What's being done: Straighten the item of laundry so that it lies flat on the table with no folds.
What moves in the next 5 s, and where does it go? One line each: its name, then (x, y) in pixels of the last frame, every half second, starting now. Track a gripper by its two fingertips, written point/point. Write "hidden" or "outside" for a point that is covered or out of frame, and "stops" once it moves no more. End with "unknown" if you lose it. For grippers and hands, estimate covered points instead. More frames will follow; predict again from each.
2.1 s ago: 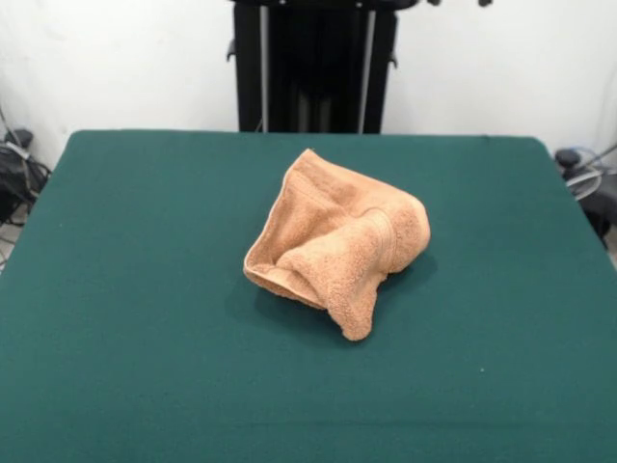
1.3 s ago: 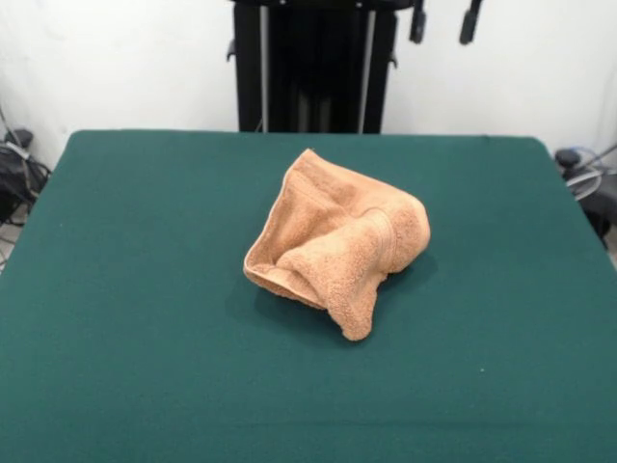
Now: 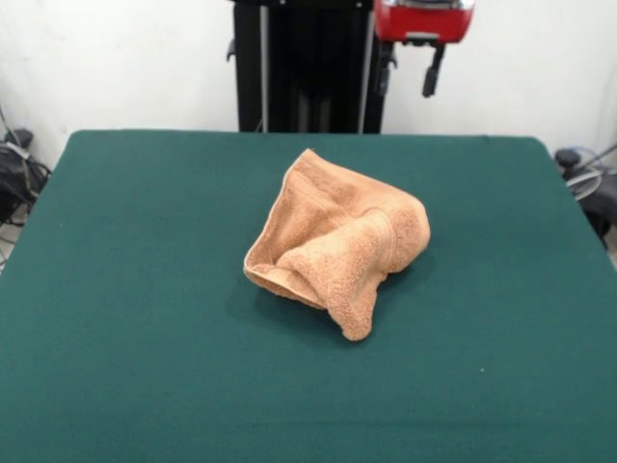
gripper: (426, 93)/(392, 92) (412, 95)/(377, 93) (404, 97)/(368, 95) (402, 107)/(367, 105) (397, 128)/(361, 126) (387, 150)/(350, 147) (385, 162)/(346, 159) (384, 168)/(344, 165) (365, 190)/(327, 187) (352, 208)/(316, 205) (352, 216)/(317, 213)

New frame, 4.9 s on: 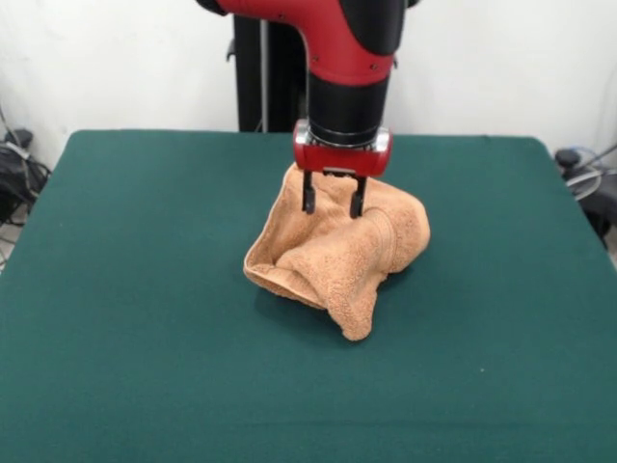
orange towel: (337, 240) (337, 240) (338, 240) (339, 240) (339, 241) (340, 246) (347, 255) stops
gripper: (352, 213)/(317, 210) (352, 218)/(317, 215) (356, 217)/(321, 215) (362, 219)/(326, 217) (360, 222)/(324, 220) (359, 224)/(323, 221) (355, 236)/(317, 234) (354, 242)/(314, 239) (356, 241)/(316, 238) (378, 244)/(339, 242) (381, 253)/(344, 251)

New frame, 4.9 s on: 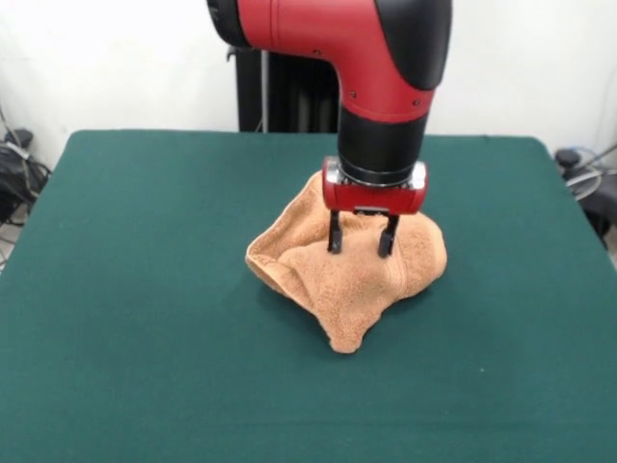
orange towel: (349, 256) (345, 254) (343, 254) (340, 254) (344, 250) (348, 236) (351, 225) (353, 217) (355, 215) (358, 216) (361, 217)
gripper: (381, 253)/(344, 251) (357, 257)/(357, 257) (355, 257)/(355, 257) (353, 257)/(353, 257) (358, 245)/(357, 245) (361, 228)/(360, 228) (363, 217)/(362, 217) (364, 206)/(364, 206) (367, 203)/(366, 203) (370, 203)/(370, 203) (373, 203)/(372, 203)

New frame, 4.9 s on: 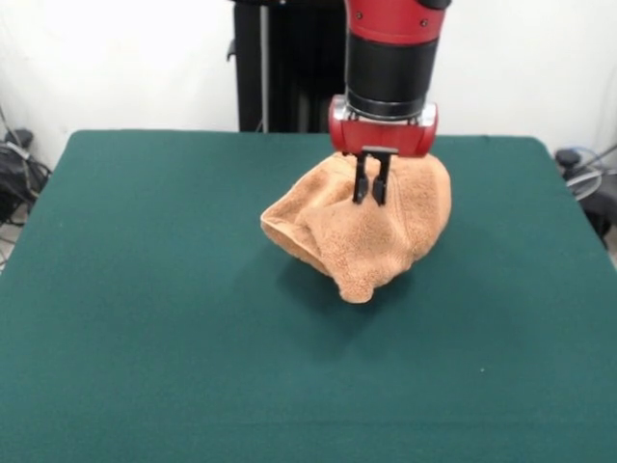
orange towel: (361, 217) (363, 216) (368, 213) (388, 202) (408, 187) (415, 179) (408, 181) (399, 241) (399, 284) stops
gripper: (372, 203)/(371, 203) (374, 202)/(374, 202) (380, 199)/(379, 199) (395, 188)/(394, 188) (426, 170)/(425, 170) (431, 162)/(431, 162) (426, 161)/(425, 161) (421, 166)/(416, 166) (440, 172)/(397, 171) (441, 176)/(397, 174) (427, 209)/(386, 206)

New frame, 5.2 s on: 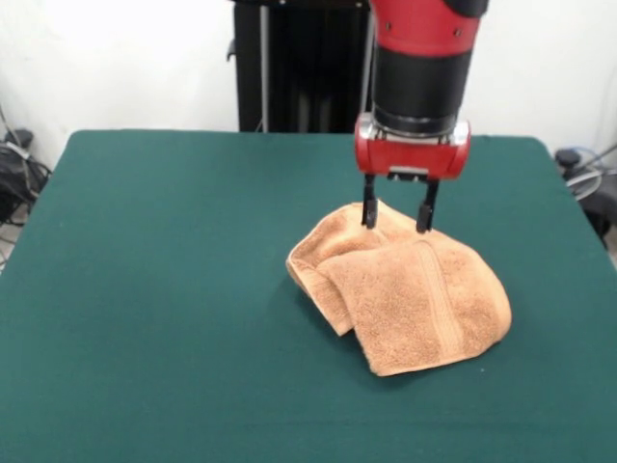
gripper: (422, 224)/(382, 221) (413, 244)/(375, 241) (397, 256)/(360, 253) (366, 275)/(329, 270) (368, 284)/(329, 279) (385, 285)/(347, 281) (379, 294)/(342, 290) (373, 302)/(342, 298) (356, 298)/(356, 298) (358, 294)/(358, 294) (360, 282)/(360, 282)

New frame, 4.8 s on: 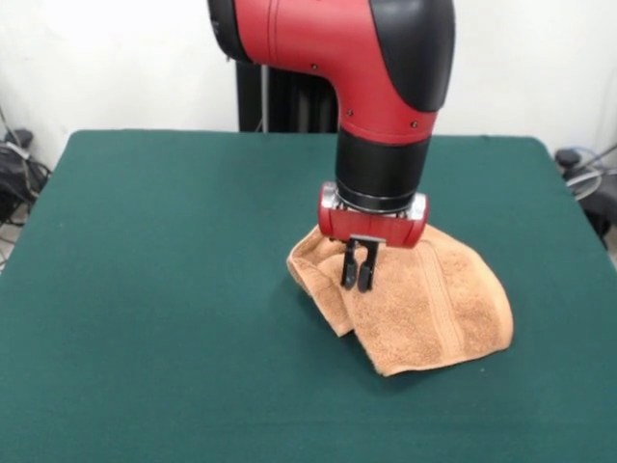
orange towel: (401, 288) (401, 286) (405, 285) (412, 285) (411, 287) (396, 289) (391, 301) (390, 307) stops
gripper: (359, 290)/(359, 290) (360, 276)/(360, 276) (364, 269)/(364, 269) (384, 264)/(384, 264) (397, 253)/(397, 253) (381, 241)/(381, 241) (359, 223)/(359, 223) (341, 214)/(341, 214) (352, 238)/(352, 238) (373, 258)/(373, 258) (366, 272)/(366, 272)

